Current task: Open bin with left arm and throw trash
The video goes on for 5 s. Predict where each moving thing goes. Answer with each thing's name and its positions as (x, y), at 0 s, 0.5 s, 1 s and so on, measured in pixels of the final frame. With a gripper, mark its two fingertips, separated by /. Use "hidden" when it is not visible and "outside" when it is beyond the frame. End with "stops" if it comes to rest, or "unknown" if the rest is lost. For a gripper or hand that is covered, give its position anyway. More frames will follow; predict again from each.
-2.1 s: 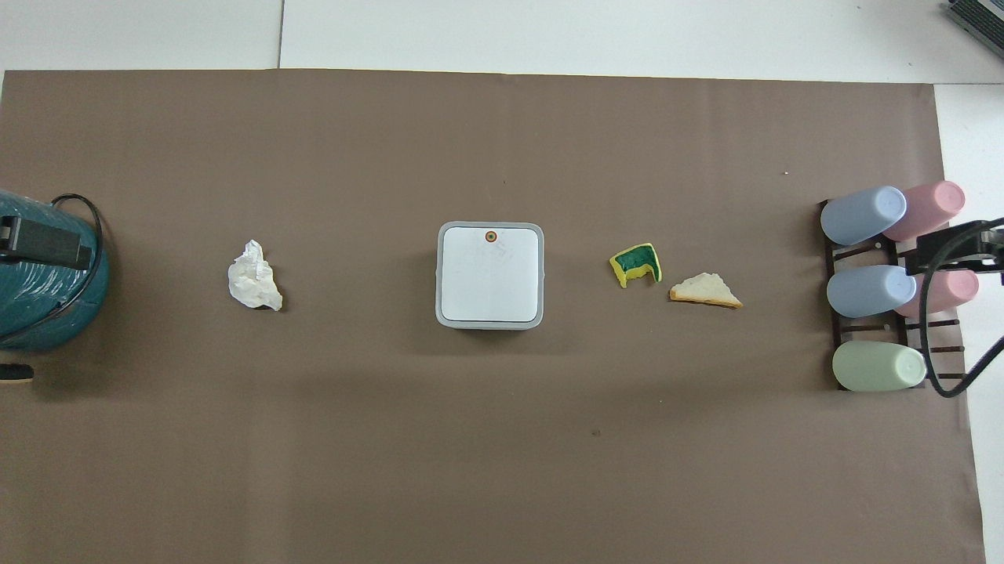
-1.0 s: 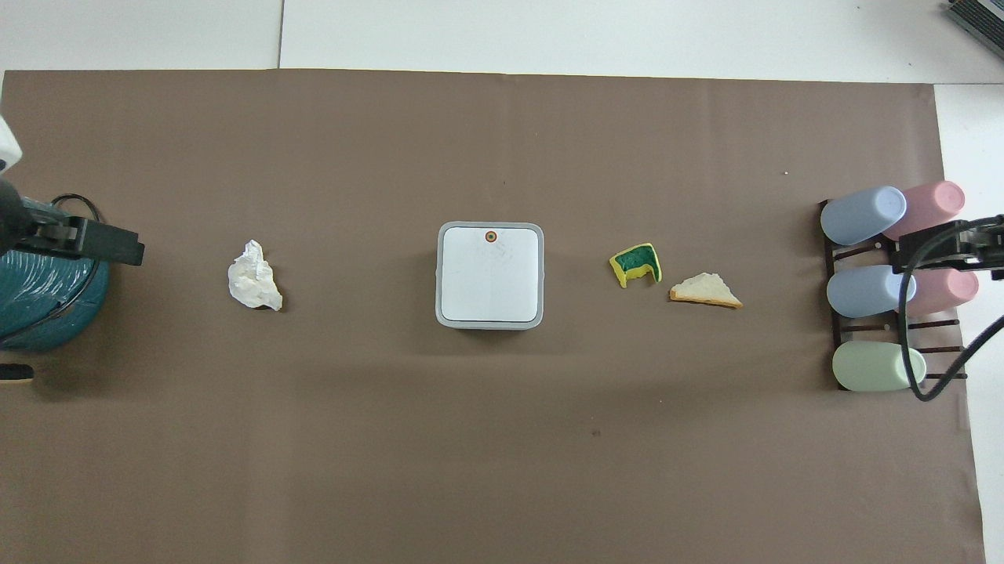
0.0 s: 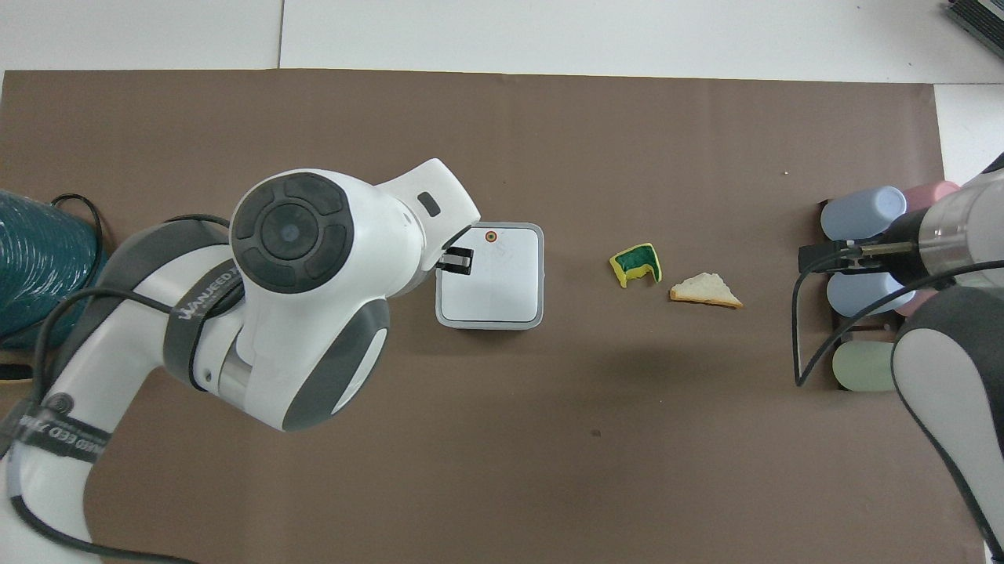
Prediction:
white bin lid: (489, 274) (489, 274) (489, 274) (489, 274) (489, 288) (489, 310) stops
piece of bread: (706, 291) (706, 291) (706, 291) (706, 291) (703, 291) (698, 274) (666, 237) (569, 234) (512, 246) (494, 252) (487, 258)
robot's left gripper: (434, 253)/(417, 251) (476, 246)/(475, 246) (493, 232)/(492, 232) (492, 235)/(491, 234) (458, 259)/(457, 258) (378, 284)/(377, 284) (312, 244)/(294, 241) (297, 246)/(235, 233) (272, 264)/(212, 254) (285, 287)/(238, 278) (265, 280)/(259, 279)
robot's right gripper: (880, 260)/(804, 263) (795, 251)/(746, 283) (753, 263)/(717, 301) (749, 283)/(716, 323) (734, 292)/(714, 318) (714, 298)/(709, 303) (712, 256)/(708, 258) (608, 251)/(604, 254) (547, 269)/(543, 272) (526, 273)/(522, 276) (518, 277)/(512, 283)

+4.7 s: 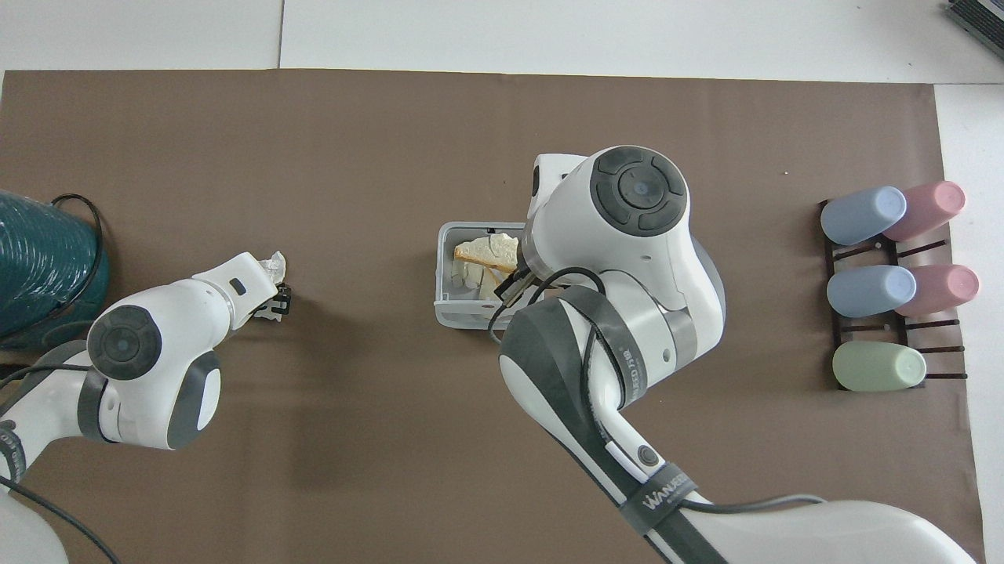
crumpled white paper: (262, 277) (263, 273) (264, 261) (277, 248) (402, 248) (470, 252) (488, 272) (504, 293) stops
yellow-green sponge scrap: hidden hidden hidden hidden (629, 263) (629, 263) (629, 263) (632, 261) (642, 249) (633, 229) (514, 242)
robot's left gripper: (277, 284)/(249, 279) (264, 276)/(259, 275) (255, 258)/(250, 258) (310, 232)/(305, 231) (420, 237)/(416, 237) (485, 250)/(454, 244) (482, 281)/(417, 269) (360, 281)/(289, 277) (211, 252)/(132, 246) (102, 229)/(6, 225) (91, 242)/outside
robot's right gripper: (525, 273)/(522, 276) (520, 274)/(508, 285) (528, 263)/(504, 285) (588, 212)/(550, 251) (668, 186)/(620, 222) (667, 238)/(621, 263) (662, 247)/(616, 271) (646, 247)/(624, 261) (643, 241)/(640, 243) (585, 221)/(582, 222) (504, 250)/(500, 250)

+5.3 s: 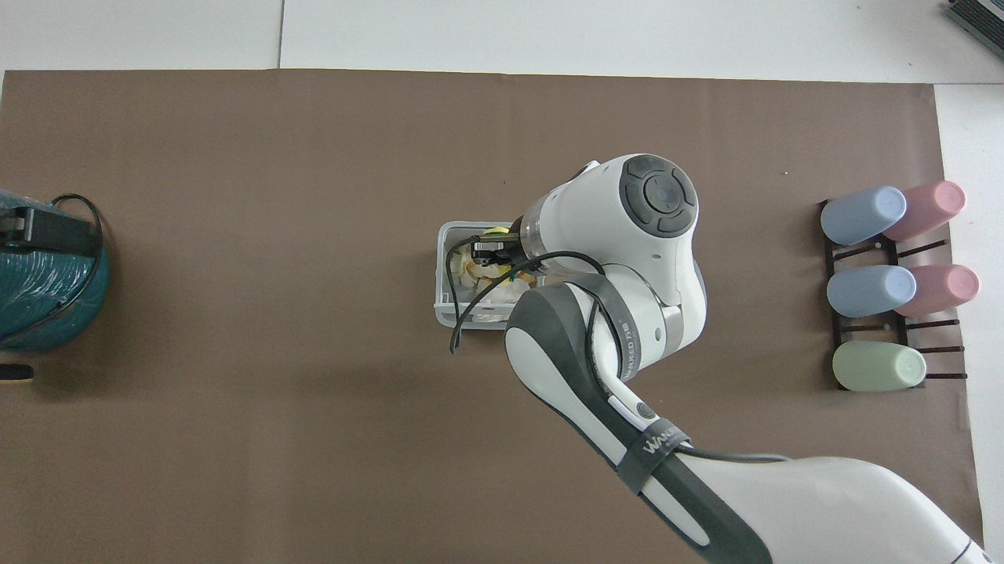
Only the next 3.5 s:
yellow-green sponge scrap: (499, 252) (482, 280) stops
robot's left gripper: (84, 244)/outside (90, 243)/outside (95, 244)/(2, 242) (92, 270)/(0, 268) stops
robot's right gripper: (509, 259)/(488, 259) (531, 261)/(472, 260) (567, 221)/(505, 220) (746, 187)/(677, 177) (910, 215)/(828, 202) outside/(918, 261) (996, 269)/(903, 263) (1002, 275)/(910, 267)

